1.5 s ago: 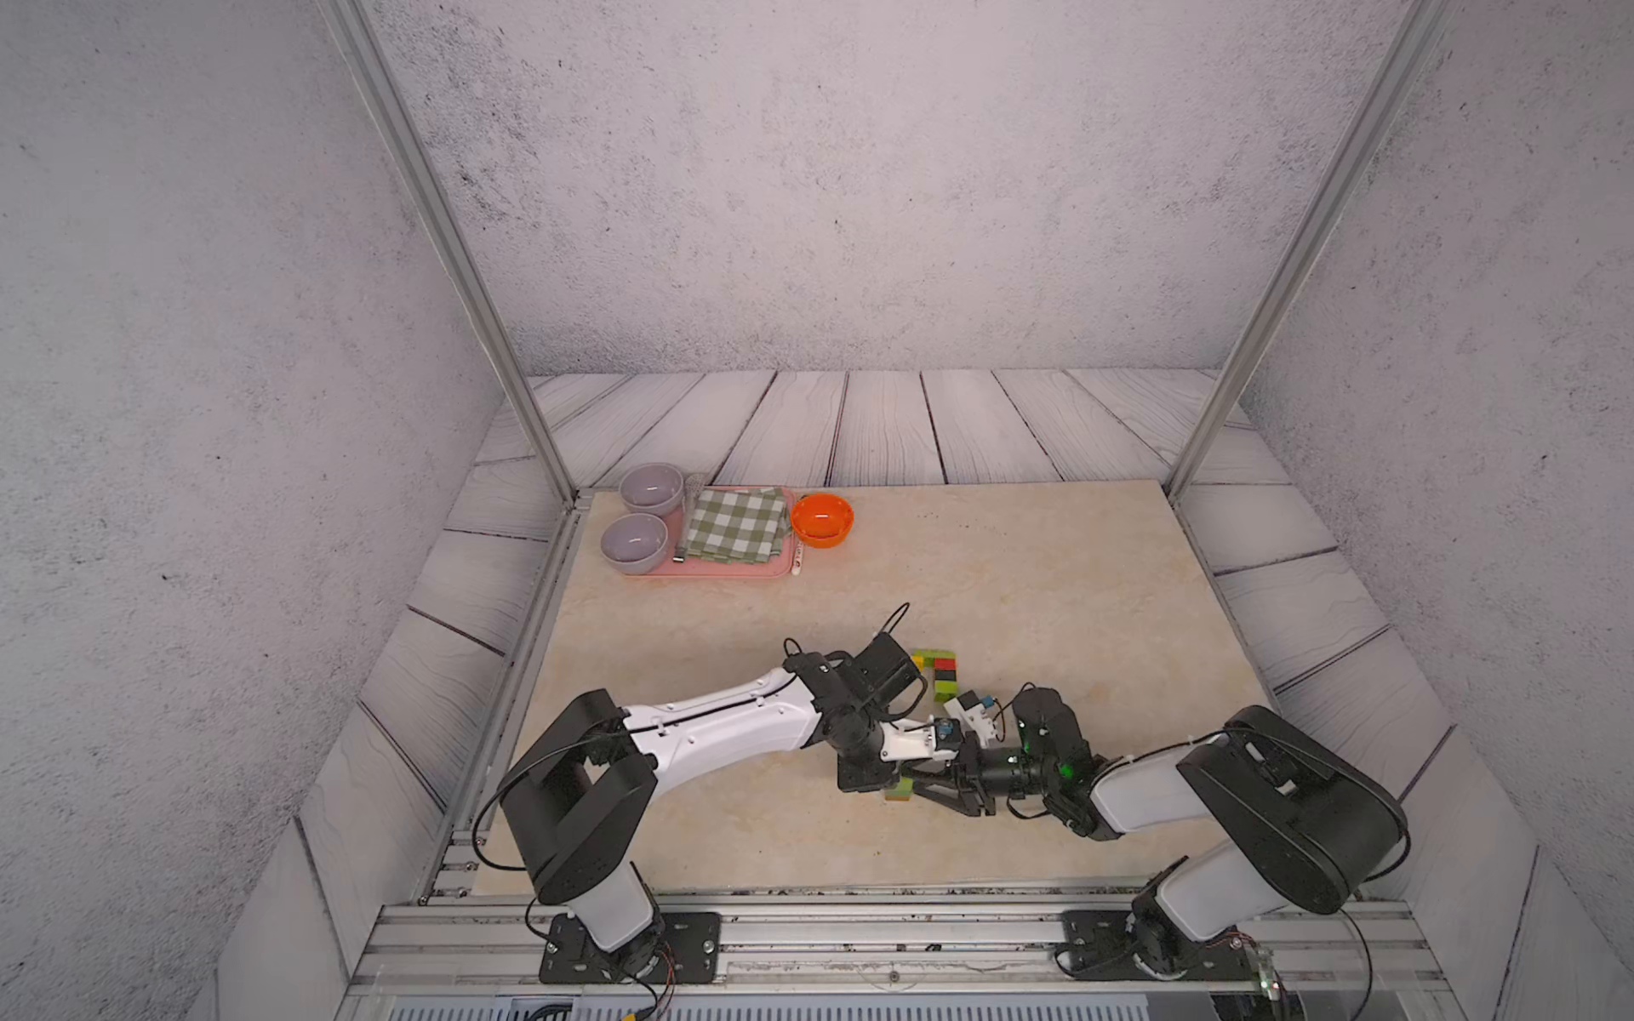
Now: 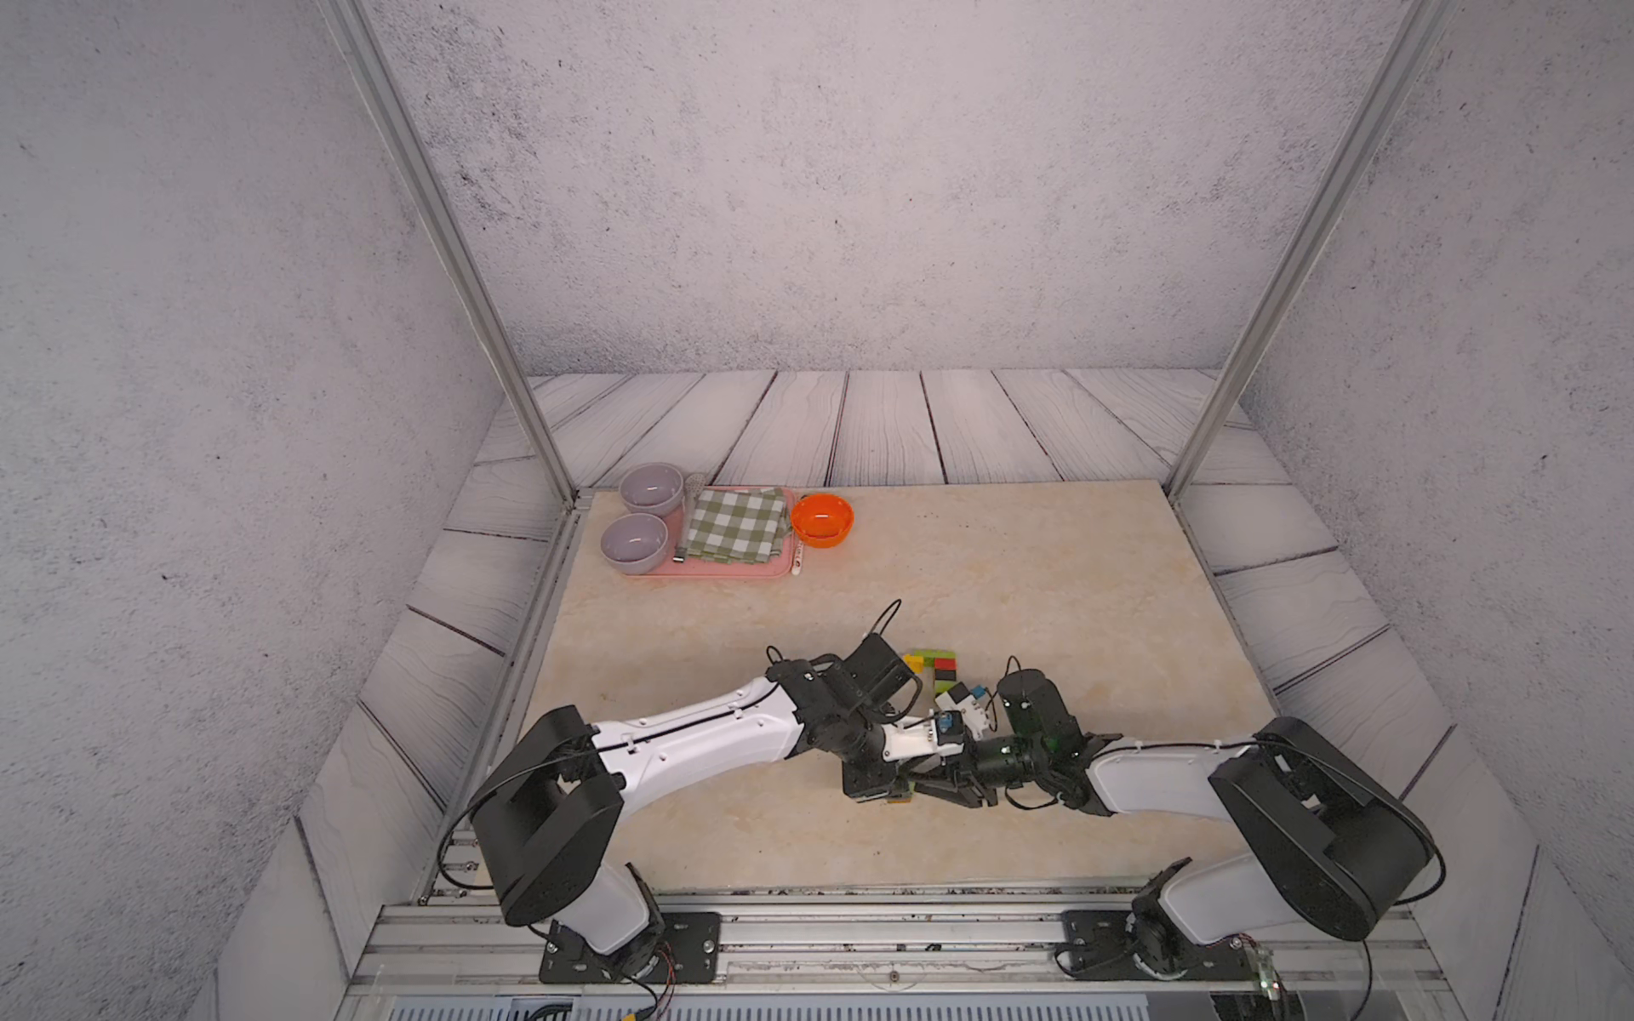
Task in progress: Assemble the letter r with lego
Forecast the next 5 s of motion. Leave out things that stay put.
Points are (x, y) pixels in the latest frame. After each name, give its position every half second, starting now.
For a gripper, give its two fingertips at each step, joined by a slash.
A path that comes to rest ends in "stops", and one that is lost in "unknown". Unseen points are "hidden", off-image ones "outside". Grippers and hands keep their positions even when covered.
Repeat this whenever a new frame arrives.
green lego assembly with yellow and orange ends: (886, 779) (886, 779) (886, 779) (886, 779) (886, 779) (885, 778) (883, 774) (867, 737) (852, 718) (849, 731) (850, 733)
robot's left gripper: (902, 756)/(906, 797) (873, 688)/(901, 761) (786, 655)/(852, 692) (752, 650)/(816, 664) (750, 654)/(812, 667) (740, 651)/(803, 663) (739, 656)/(801, 668) (737, 657)/(799, 667) (734, 660)/(796, 668) (733, 661)/(795, 668) (681, 640)/(752, 643)
robot's right gripper: (903, 776)/(916, 789) (903, 771)/(921, 789) (904, 734)/(942, 729) (904, 760)/(941, 714) (901, 801)/(918, 743) (893, 796)/(901, 760) (895, 794)/(900, 771) (872, 748)/(882, 736) (852, 715)/(862, 711) (857, 728)/(876, 723) (899, 665)/(943, 640)

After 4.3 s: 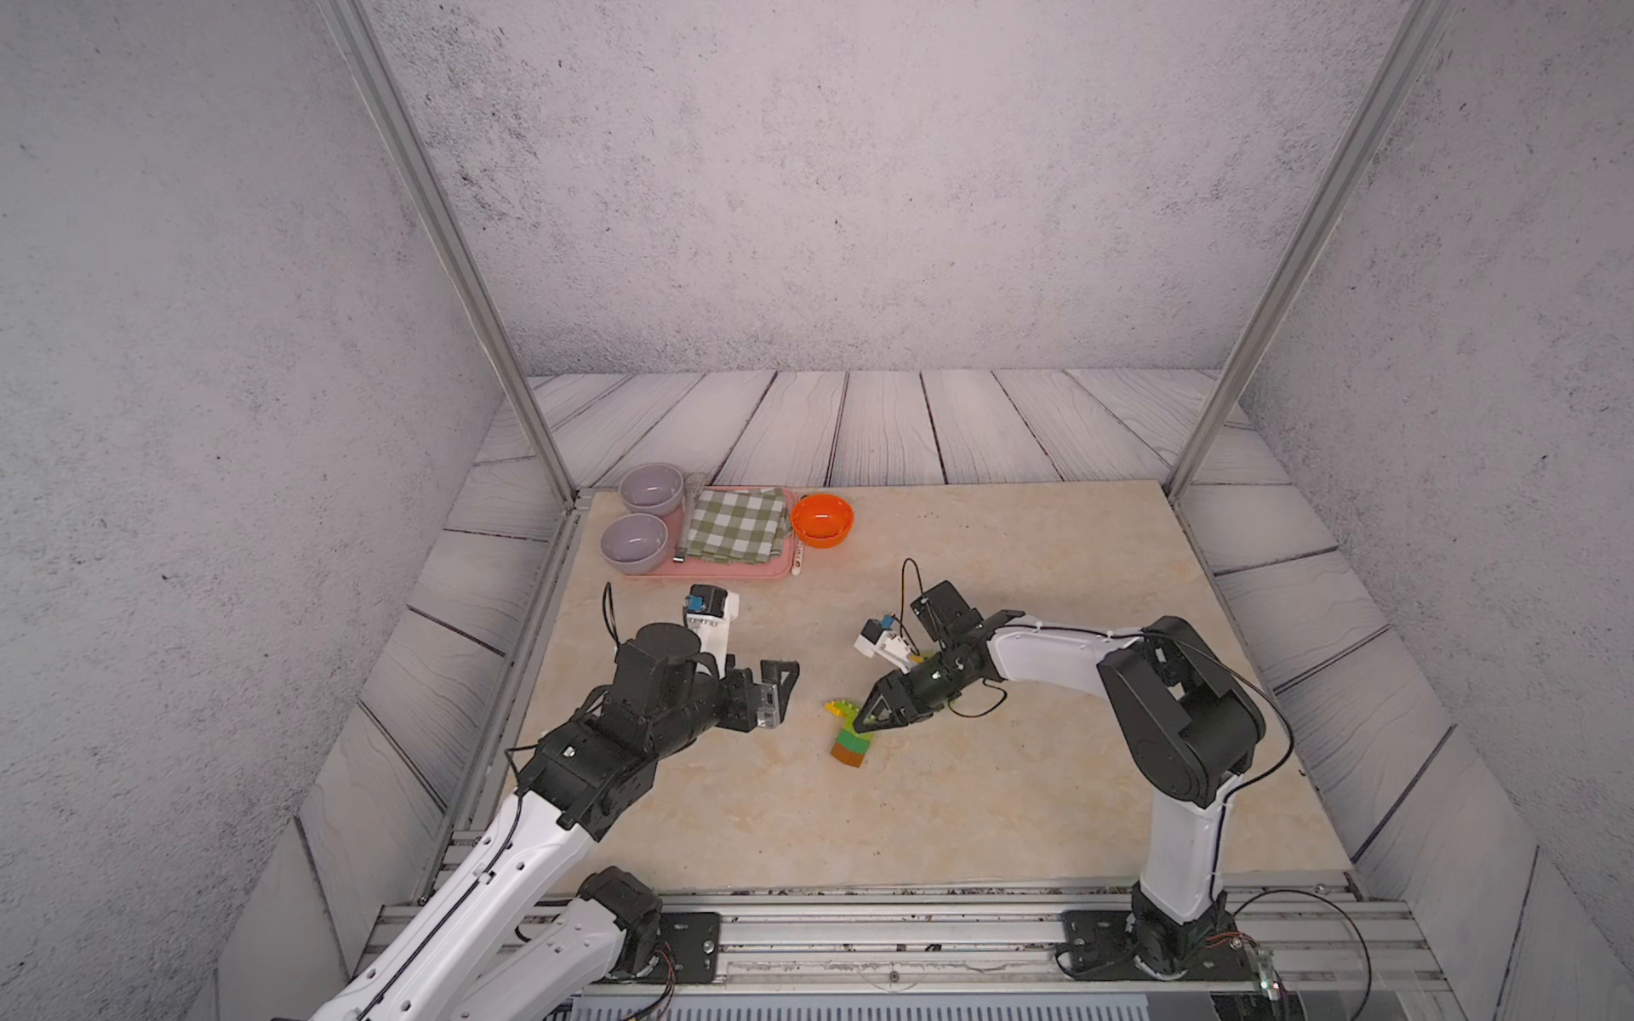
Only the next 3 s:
robot's left gripper: (734, 660)/(796, 668) (721, 657)/(786, 663) (648, 615)/(726, 624) (616, 656)/(686, 655) (625, 643)/(690, 643) (628, 628)/(690, 626) (625, 627)/(687, 623)
robot's right gripper: (855, 727)/(869, 724) (870, 711)/(895, 700) (992, 618)/(1059, 602) (1089, 634)/(1159, 638) (1063, 622)/(1126, 622) stops

